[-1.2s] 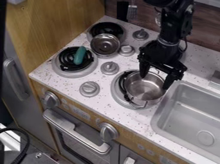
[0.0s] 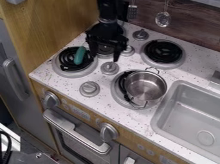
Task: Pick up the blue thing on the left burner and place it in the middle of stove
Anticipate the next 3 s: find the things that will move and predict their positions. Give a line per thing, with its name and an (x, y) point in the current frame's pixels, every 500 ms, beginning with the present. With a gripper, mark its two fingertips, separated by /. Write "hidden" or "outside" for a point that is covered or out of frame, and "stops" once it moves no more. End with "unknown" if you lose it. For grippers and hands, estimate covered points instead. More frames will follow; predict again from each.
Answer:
teal toy cucumber: (80, 55) (80, 55) (80, 55) (88, 56) (102, 58) (107, 66) (106, 79)
black robot gripper: (94, 56)/(115, 62) (79, 53)/(99, 58) (70, 57)/(88, 61) (79, 62)/(94, 64) (95, 61)/(107, 64) (100, 68)/(112, 72) (98, 80)/(113, 85)

